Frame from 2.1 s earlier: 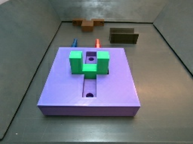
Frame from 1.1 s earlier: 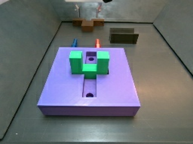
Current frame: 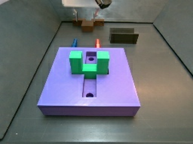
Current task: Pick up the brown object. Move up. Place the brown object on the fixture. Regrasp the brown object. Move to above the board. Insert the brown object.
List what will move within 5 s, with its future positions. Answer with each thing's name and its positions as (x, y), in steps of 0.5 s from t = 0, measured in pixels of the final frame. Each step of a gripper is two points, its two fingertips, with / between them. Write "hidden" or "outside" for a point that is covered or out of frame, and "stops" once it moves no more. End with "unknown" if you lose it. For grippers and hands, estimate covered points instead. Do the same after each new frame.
brown T-shaped block: (88, 25) (88, 25) (88, 25) (88, 25) (86, 25) (86, 25) (87, 24) (88, 19) (90, 12) (94, 11) (97, 9)
gripper: (93, 21)/(77, 20) (93, 23)/(77, 22) (94, 26)/(78, 24) (93, 28)/(78, 27) (89, 29)/(82, 28) (88, 29)/(81, 28) (90, 28)/(83, 27) (92, 27)/(85, 26) (91, 16)/(83, 16) (93, 12)/(85, 11) (98, 9)/(90, 9)

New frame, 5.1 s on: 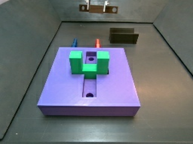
brown T-shaped block: (98, 9) (101, 9) (107, 9) (112, 11) (113, 14) (116, 18) (122, 22) (122, 25) (122, 28) (121, 29) (121, 30)
gripper: (100, 11)/(91, 10) (103, 9)/(95, 8) (110, 7)/(101, 7) (116, 7)/(107, 8) (116, 9)/(107, 10) (120, 13)/(111, 15) (127, 18)/(118, 19) (127, 24)/(118, 25) (127, 25)/(118, 26) (134, 24)/(114, 26) (138, 14)/(116, 15)

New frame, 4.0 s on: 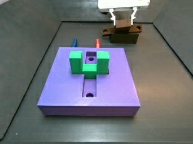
gripper: (127, 25)/(118, 26) (134, 24)/(114, 26) (138, 14)/(116, 15) (141, 6)/(119, 7) (144, 0)/(121, 3) outside/(120, 0) outside outside outside (137, 4)/(116, 7) (135, 12)/(114, 13)

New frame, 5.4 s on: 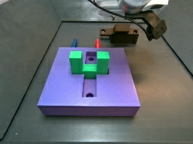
brown T-shaped block: (120, 30) (120, 30) (119, 31) (118, 31) (118, 31) (119, 30) (117, 29) (119, 26) hidden hidden hidden
gripper: (133, 18)/(113, 19) (131, 23)/(111, 24) (130, 28)/(111, 29) (128, 31)/(110, 32) (123, 31)/(115, 32) (124, 30)/(115, 31) (122, 29)/(114, 30) (126, 9)/(116, 10) outside outside outside

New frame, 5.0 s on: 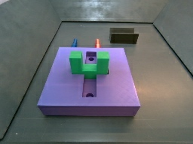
brown T-shaped block: hidden hidden (107, 0) (103, 0) (101, 0) (97, 0) (89, 0) (81, 5) (83, 24) (85, 40) (89, 51)
gripper: outside outside outside outside outside outside outside outside outside (81, 25)/(84, 17) (87, 37)/(89, 29)

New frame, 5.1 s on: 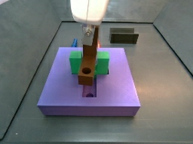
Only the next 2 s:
brown T-shaped block: (90, 53) (91, 59) (89, 62) (88, 66) (91, 68)
gripper: (87, 39)/(89, 31) (89, 46)/(90, 38) (85, 49)/(86, 40) (84, 55)/(85, 47) (88, 57)/(89, 49)

